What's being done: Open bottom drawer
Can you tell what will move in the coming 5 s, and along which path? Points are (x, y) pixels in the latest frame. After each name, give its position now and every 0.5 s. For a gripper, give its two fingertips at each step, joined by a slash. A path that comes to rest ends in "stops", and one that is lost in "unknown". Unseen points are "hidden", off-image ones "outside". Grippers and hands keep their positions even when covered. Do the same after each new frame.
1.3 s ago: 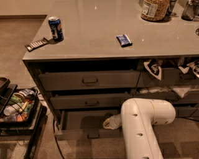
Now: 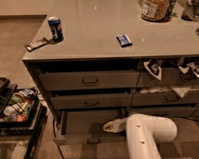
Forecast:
gray drawer with metal handle: (91, 127) (91, 127) (91, 127) (92, 129) (92, 130) (93, 132) stops
robot gripper: (104, 127)/(104, 129) (104, 127)/(104, 129) (104, 128)/(104, 130) (105, 130)/(105, 132) (106, 132)/(106, 134) (108, 134)/(108, 136) (107, 134)/(107, 136) (108, 134)/(108, 136) (109, 134)/(109, 136) (113, 140)/(113, 141) (114, 140)/(114, 142)

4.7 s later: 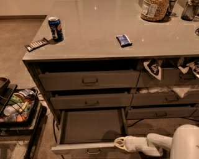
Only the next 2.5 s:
robot gripper: (115, 142)/(115, 143) (114, 140)/(114, 141) (115, 136)/(115, 138) (117, 133)/(117, 134) (119, 129)/(119, 131) (124, 129)/(124, 131)

